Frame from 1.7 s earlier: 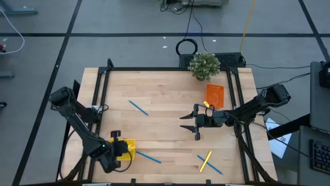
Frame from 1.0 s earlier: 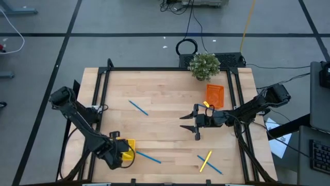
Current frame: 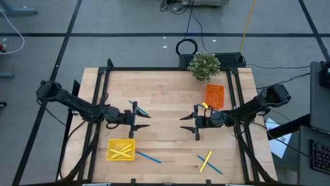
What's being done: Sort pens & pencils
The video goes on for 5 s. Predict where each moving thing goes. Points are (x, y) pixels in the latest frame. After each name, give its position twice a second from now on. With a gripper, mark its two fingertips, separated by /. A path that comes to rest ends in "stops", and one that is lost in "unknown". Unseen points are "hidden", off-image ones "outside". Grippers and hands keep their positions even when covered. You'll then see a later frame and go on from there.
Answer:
yellow pen: (206, 161) hidden hidden hidden hidden (206, 161) (205, 159) (198, 148) (186, 126) (179, 115) (174, 117)
robot's left gripper: (151, 118)/(150, 126) (150, 118)/(149, 125) (150, 117)/(149, 124) (150, 117)/(149, 124) (150, 117)/(149, 124) (150, 117)/(149, 125) (150, 117)/(149, 124) (150, 117)/(149, 124) (150, 112)/(150, 120) (149, 112)/(150, 119) (156, 113)/(156, 121)
robot's right gripper: (180, 126)/(180, 120) (180, 126)/(180, 120) (195, 153)/(193, 147) (206, 164)/(204, 158) (210, 162)/(207, 156) (210, 161)/(208, 155) (209, 158)/(208, 156) (206, 152)/(205, 152) (185, 120)/(185, 119) (179, 116)/(179, 115) (173, 119)/(173, 118)

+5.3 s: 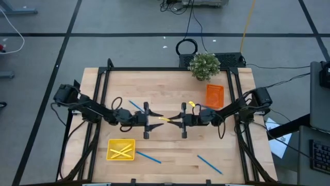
yellow pen: (167, 120) (167, 120) (167, 120) (163, 118) (148, 119) (141, 117) (134, 130) (126, 144) (121, 148) hidden (122, 151)
robot's left gripper: (164, 116)/(164, 124) (167, 116)/(167, 123) (166, 119)/(167, 121) (166, 118)/(166, 120) (150, 118)/(150, 120) (142, 116)/(143, 117) (143, 118)/(144, 119) (132, 141)/(132, 142) (124, 150)/(124, 153) (127, 143)/(127, 149) (136, 116)/(137, 122)
robot's right gripper: (167, 121)/(167, 120) (167, 122)/(167, 120) (167, 122)/(167, 121) (167, 124)/(167, 118) (175, 123)/(175, 112) (179, 121)/(179, 110) stops

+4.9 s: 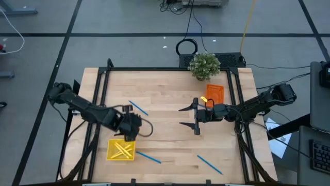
blue pencil: (138, 107) (138, 107) (138, 108) (138, 108) (139, 108) (141, 103) (143, 103) (146, 100) (152, 96) (153, 100) (150, 103)
robot's left gripper: (137, 120)/(137, 126) (127, 99)/(127, 104) (127, 95)/(127, 100) (129, 98)/(128, 103) (129, 100)/(128, 103) (128, 103)/(128, 103) (130, 103)/(130, 103) (133, 102)/(133, 102) (142, 97)/(142, 97) (153, 105)/(153, 105) (149, 107)/(149, 107)

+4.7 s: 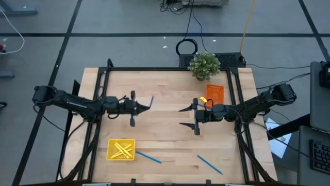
blue pencil: (151, 103) (150, 103) (148, 102) (159, 108) (173, 112) (177, 111) (186, 107) (194, 103) (200, 99) (206, 96) (210, 92)
robot's left gripper: (150, 108)/(150, 108) (149, 107)/(149, 107) (148, 109)/(148, 109) (157, 115)/(157, 115) (168, 118)/(168, 118) (168, 118)/(168, 118) (156, 111)/(157, 116) (143, 104)/(144, 111) stops
robot's right gripper: (179, 123)/(179, 112) (179, 123)/(179, 112) (179, 122)/(179, 111) (171, 115)/(172, 105) (169, 115)/(170, 105) (170, 110)/(170, 108) (175, 109)/(175, 109) (194, 97)/(194, 96) (212, 88)/(212, 88) (216, 93)/(216, 93) (213, 97)/(217, 95)

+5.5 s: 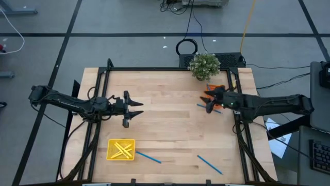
robot's left gripper: (144, 105)/(144, 111) (145, 107)/(144, 114) (154, 131)/(152, 137) (159, 132)/(157, 139) stops
robot's right gripper: (201, 97)/(204, 92) (199, 109)/(199, 102) stops

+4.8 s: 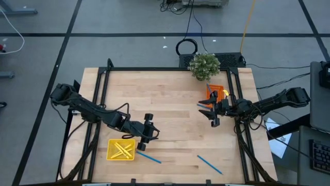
robot's left gripper: (160, 132)/(158, 138) (160, 132)/(158, 138) (160, 132)/(158, 138) (160, 132)/(158, 138) (160, 132)/(158, 138) (163, 132)/(162, 139) (162, 122)/(162, 129) (148, 114)/(148, 121) stops
robot's right gripper: (199, 109)/(198, 102) (198, 109)/(198, 102) (198, 110)/(198, 102) (198, 110)/(198, 102) (198, 110)/(198, 102) (198, 110)/(198, 102) (198, 110)/(198, 102) (198, 110)/(198, 103) (198, 110)/(198, 103) (192, 109)/(194, 103) (193, 106)/(196, 101)

